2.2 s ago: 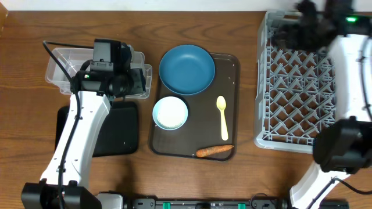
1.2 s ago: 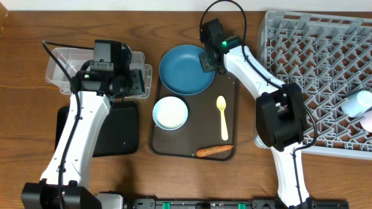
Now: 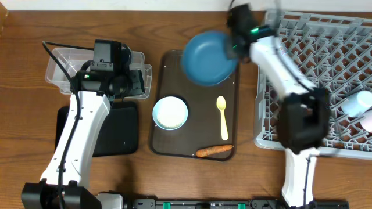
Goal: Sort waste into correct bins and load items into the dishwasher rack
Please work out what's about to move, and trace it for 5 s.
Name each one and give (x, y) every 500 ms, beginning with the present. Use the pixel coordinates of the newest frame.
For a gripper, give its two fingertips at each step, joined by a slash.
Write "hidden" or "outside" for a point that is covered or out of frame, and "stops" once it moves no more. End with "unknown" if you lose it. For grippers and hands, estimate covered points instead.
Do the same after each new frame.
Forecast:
dark blue plate: (209, 58) (301, 16) hidden hidden hidden hidden hidden hidden hidden (364, 39) (364, 39)
robot's left gripper: (128, 84)/(143, 83) (128, 84)/(143, 83) (128, 85)/(143, 83) (128, 85)/(143, 83) (128, 82)/(143, 81) (128, 82)/(143, 81) (128, 82)/(143, 81) (128, 83)/(143, 81) (128, 83)/(143, 81) (128, 86)/(143, 84) (149, 91)/(163, 91)
robot's right gripper: (242, 43)/(242, 43) (355, 0)/(355, 0) outside outside outside outside outside (360, 30)/outside (305, 35)/(330, 29) (245, 55)/(263, 47) (237, 64)/(254, 57)

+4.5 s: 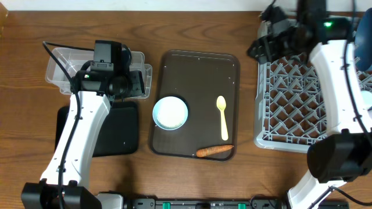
light blue bowl: (170, 113) (170, 113) (170, 113) (170, 113) (169, 112) (160, 108) (132, 105) (104, 108) (99, 110) stops
white rice: (170, 115) (170, 115) (170, 115) (170, 115) (169, 114) (160, 110) (132, 108) (102, 114) (100, 127) (102, 132) (103, 132)
robot's left gripper: (128, 86)/(143, 84) (149, 91)/(163, 91) (177, 107)/(190, 109) (183, 113)/(196, 115) (188, 116)/(190, 117) (182, 111)/(182, 111) (145, 98)/(146, 97) (111, 97)/(112, 97) (101, 103)/(101, 103) (96, 101)/(96, 101) (95, 100)/(94, 100)
robot's right gripper: (245, 55)/(263, 47) (237, 64)/(254, 57) (243, 62)/(262, 56) stops

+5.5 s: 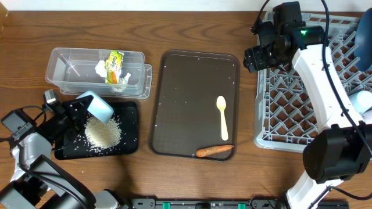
light blue bowl: (96, 107) (95, 105) (98, 98) (118, 77) (137, 78) (152, 73) (175, 78) (199, 87) (202, 87) (200, 90) (201, 90)
robot's left gripper: (92, 98)/(92, 97) (91, 98)/(91, 98) (93, 91)/(93, 90) (121, 68)/(121, 68) (148, 69)/(148, 69) (162, 69)/(162, 69) (197, 78)/(198, 78) (198, 82)/(207, 83) (153, 95)/(160, 93) (97, 141)/(97, 140) (79, 168)/(79, 168)
robot's right gripper: (245, 64)/(264, 58) (245, 64)/(264, 58) (245, 64)/(264, 59) (245, 63)/(264, 58) (245, 64)/(264, 58) (245, 63)/(264, 58) (245, 63)/(264, 59) (245, 63)/(264, 59) (240, 61)/(263, 57) (234, 60)/(255, 55) (234, 60)/(255, 55)

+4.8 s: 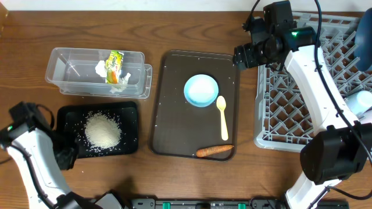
light blue bowl: (201, 91) (202, 90) (203, 89) (203, 89) (203, 89) (203, 89) (203, 89) (205, 89) (231, 67) (273, 28) hidden
white rice: (103, 132) (103, 130) (103, 129) (105, 121) (107, 114) stops
black bin: (96, 130) (97, 128) (98, 126) (100, 118) (102, 110) stops
clear plastic bin: (99, 73) (99, 73) (99, 73) (100, 69) (101, 65) stops
robot's left gripper: (76, 158)/(76, 157) (82, 171)/(82, 171) (89, 169)/(89, 168) (96, 141)/(96, 140) (104, 149)/(104, 146) (98, 145)/(103, 136) (107, 127)/(118, 119) (110, 127)/(120, 120) stops
robot's right gripper: (234, 60)/(255, 55) (234, 60)/(255, 55) (234, 61)/(255, 56) (235, 63)/(255, 58) (234, 63)/(256, 57) (222, 67)/(240, 61) (215, 80)/(227, 77) (217, 88)/(218, 88) (232, 77)/(232, 77) (308, 24)/(308, 24) (360, 34)/(360, 34)

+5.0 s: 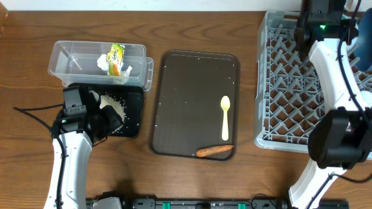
light blue bowl: hidden (343, 34) (333, 53) hidden hidden hidden hidden (311, 66) stops
yellow plastic spoon: (225, 117) (225, 117) (225, 117) (225, 117) (225, 117) (225, 117) (225, 117) (225, 117) (226, 117) (227, 117) (220, 106)
robot's right gripper: (360, 34)/(360, 34) (353, 48)/(353, 48) (338, 56)/(341, 55) (307, 70)/(325, 64) (282, 61)/(305, 57) (214, 88)/(234, 84) (213, 111)/(230, 109) (217, 115)/(230, 114) (221, 116)/(230, 116) (226, 115)/(227, 115) (219, 102)/(220, 102)

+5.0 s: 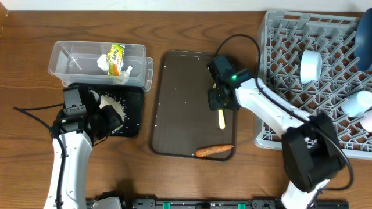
yellow plastic spoon: (220, 106) (259, 85) (276, 93) (268, 106) stops
robot's left gripper: (109, 124)/(120, 117) (109, 124)/(120, 117) (109, 124)/(120, 117) (109, 124)/(120, 117) (111, 124)/(123, 117) (152, 105)/(173, 112) (187, 118)/(203, 134) (200, 122)/(213, 141) (205, 132)/(215, 152) (204, 136)/(214, 156) (205, 137)/(214, 157)
robot's right gripper: (219, 102)/(220, 102) (259, 83)/(259, 83) (275, 90)/(276, 90) (270, 96)/(275, 97) (264, 88)/(279, 90) (257, 83)/(279, 85) (257, 81)/(280, 83) stops

